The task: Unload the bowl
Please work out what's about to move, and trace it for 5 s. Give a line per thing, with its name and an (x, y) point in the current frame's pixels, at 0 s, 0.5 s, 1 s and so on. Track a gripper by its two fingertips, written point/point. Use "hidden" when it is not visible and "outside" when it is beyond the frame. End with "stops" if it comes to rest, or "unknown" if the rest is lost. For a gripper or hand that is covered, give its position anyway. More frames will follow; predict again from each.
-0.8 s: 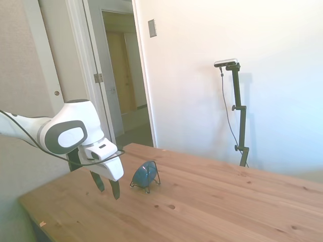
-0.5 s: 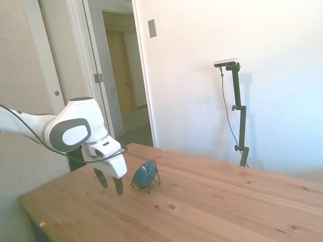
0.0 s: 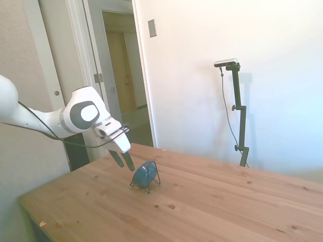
blue bowl: (144, 174) (144, 174) (144, 174) (144, 174) (144, 174) (144, 174) (143, 172) (142, 170) (120, 156) (107, 168) (114, 185)
gripper: (132, 169)/(123, 166) (135, 165)/(129, 164) (140, 167)/(136, 166) (144, 171)/(141, 170) (144, 171)/(141, 170) (143, 171)/(142, 171) (144, 171)/(143, 171) (140, 169)/(140, 169) (121, 157)/(121, 157) (111, 172)/(111, 172) (115, 194)/(115, 194)

